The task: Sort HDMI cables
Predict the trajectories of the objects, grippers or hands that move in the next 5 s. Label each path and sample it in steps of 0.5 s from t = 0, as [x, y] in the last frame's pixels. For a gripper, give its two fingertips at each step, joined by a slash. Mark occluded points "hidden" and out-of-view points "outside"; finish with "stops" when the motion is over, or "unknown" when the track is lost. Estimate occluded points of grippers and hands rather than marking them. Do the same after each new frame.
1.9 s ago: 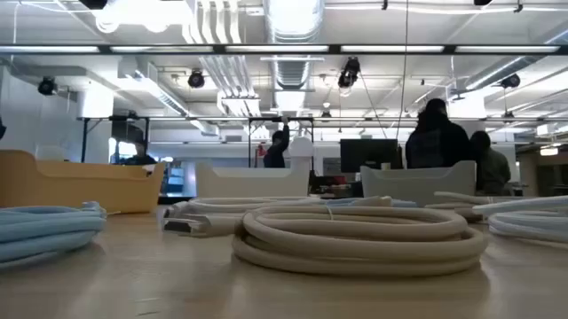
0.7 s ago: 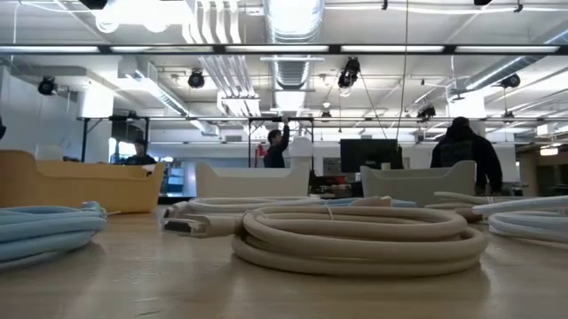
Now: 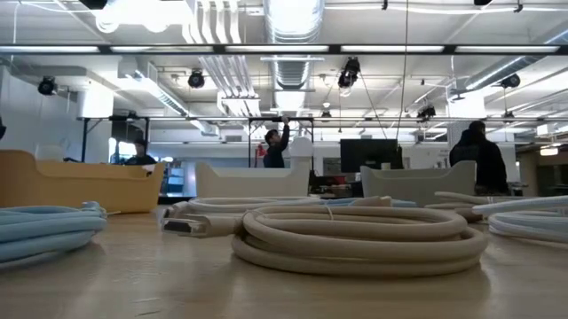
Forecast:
robot's left gripper: outside outside outside outside outside outside outside outside [187, 13]/[187, 4] [193, 12]/[190, 1] [199, 40]/[192, 28]
robot's right gripper: outside outside outside outside outside outside outside outside outside outside [346, 25]/[345, 27]

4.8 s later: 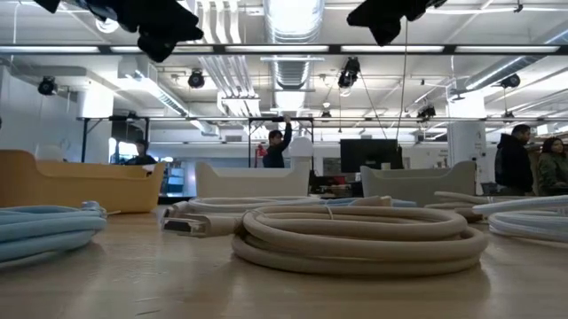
light blue coiled HDMI cable: [25, 233] [25, 233] [25, 233] [24, 232] [23, 232] [37, 173] [72, 100] [108, 90] [124, 114] [85, 152] [76, 173]
robot's left gripper: [200, 36]/[195, 26] [171, 68]/[162, 55] [118, 159]/[107, 152] [40, 197]/[21, 192] [29, 231]/[10, 231] [53, 176]/[51, 175] [110, 80]/[109, 80] [136, 68]/[136, 68] [134, 97]/[134, 97] [93, 129]/[93, 130] [89, 134]/[86, 141]
robot's right gripper: [350, 22]/[349, 24] [352, 50]/[352, 51] [354, 55]/[353, 56] [352, 53]/[352, 55] [353, 54]/[352, 55] [352, 52]/[351, 53] [349, 48]/[348, 49] [352, 46]/[346, 51] [355, 46]/[346, 57] [356, 55]/[348, 64] [358, 60]/[350, 69]

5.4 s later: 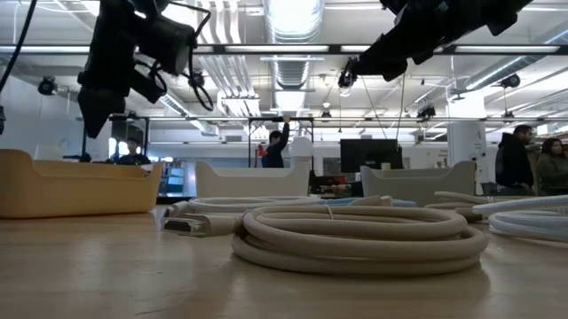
white coiled HDMI cable: [248, 209] [248, 209] [248, 209] [248, 209] [248, 196] [251, 175] [261, 130] [258, 134] [257, 164] [259, 178] [260, 181]
robot's left gripper: [94, 126]/[93, 133] [139, 109]/[143, 113] [151, 107]/[155, 110] [151, 104]/[155, 107] [151, 103]/[155, 106] [151, 103]/[155, 106] [158, 98]/[162, 101] stops
robot's right gripper: [359, 62]/[350, 72] [309, 119]/[309, 129] [259, 178]/[263, 182] [257, 222]/[261, 218] [256, 219]/[257, 218] [261, 176]/[262, 176] [276, 117]/[276, 117] [273, 124]/[274, 124] [274, 157]/[275, 157] [275, 163]/[277, 161] [272, 165]/[279, 159]

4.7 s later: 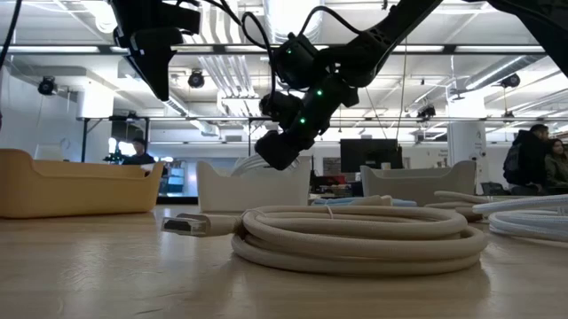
loosely coiled beige HDMI cable: hidden hidden hidden hidden hidden hidden [21, 163] [102, 139] [183, 114] [249, 93] [254, 92]
robot's left gripper: [161, 96]/[165, 99] [152, 98]/[153, 99] [82, 93]/[64, 85] outside outside outside [25, 164]/[24, 164] [148, 120]/[148, 120] [201, 92]/[201, 92] [231, 73]/[232, 73] [234, 72]/[234, 72]
robot's right gripper: [274, 164]/[278, 161] [271, 166]/[280, 158] [264, 146]/[276, 138] [261, 101]/[273, 97] [266, 107]/[278, 102] [267, 109]/[277, 103] [266, 101]/[275, 99] [297, 79]/[303, 82] [321, 49]/[326, 62] [302, 53]/[308, 70] [276, 55]/[284, 71]

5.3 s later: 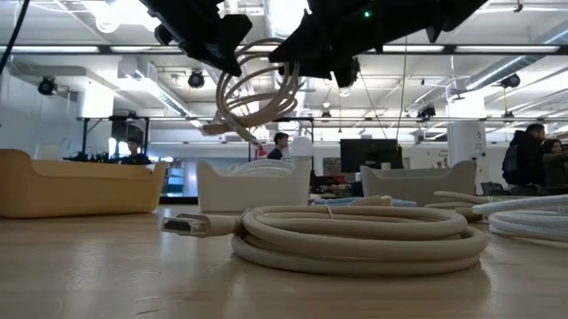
loosely coiled beige HDMI cable: [257, 91] [262, 96] [272, 103] [294, 106] [332, 114] [363, 119] [393, 123] [409, 135] [414, 151] [420, 167] [421, 173]
robot's left gripper: [235, 71]/[236, 71] [237, 72]/[238, 72] [242, 76]/[244, 77] [242, 78]/[245, 78] [243, 80]/[245, 81] [239, 84]/[246, 88] stops
robot's right gripper: [269, 63]/[277, 73] [280, 79]/[281, 80] [290, 88]/[290, 88] [306, 82]/[306, 82] [347, 81]/[347, 81] [384, 89]/[384, 89] [403, 100]/[403, 100] [414, 128]/[414, 128] [426, 148]/[429, 147] [425, 149]/[432, 145] [416, 126]/[425, 120]

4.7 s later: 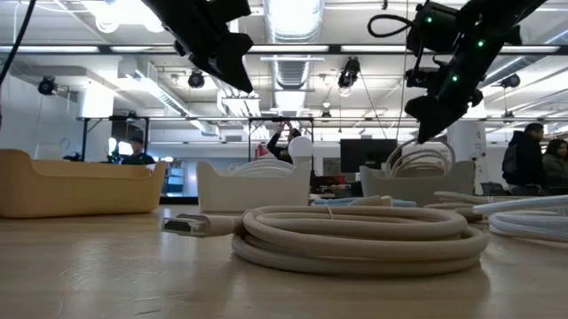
tightly coiled beige HDMI cable: [493, 208] [493, 208] [493, 208] [493, 208] [493, 208] [488, 200] [477, 180] [435, 138] [403, 108] [417, 132] [431, 156]
robot's right gripper: [420, 143]/[428, 138] [407, 117]/[415, 114] [447, 122]/[454, 123] [513, 169]/[523, 166] [512, 206]/[524, 203] [510, 217]/[515, 217] [475, 181]/[475, 181] [415, 113]/[415, 113] [419, 100]/[419, 100] [442, 122]/[442, 122] [449, 142]/[451, 141]

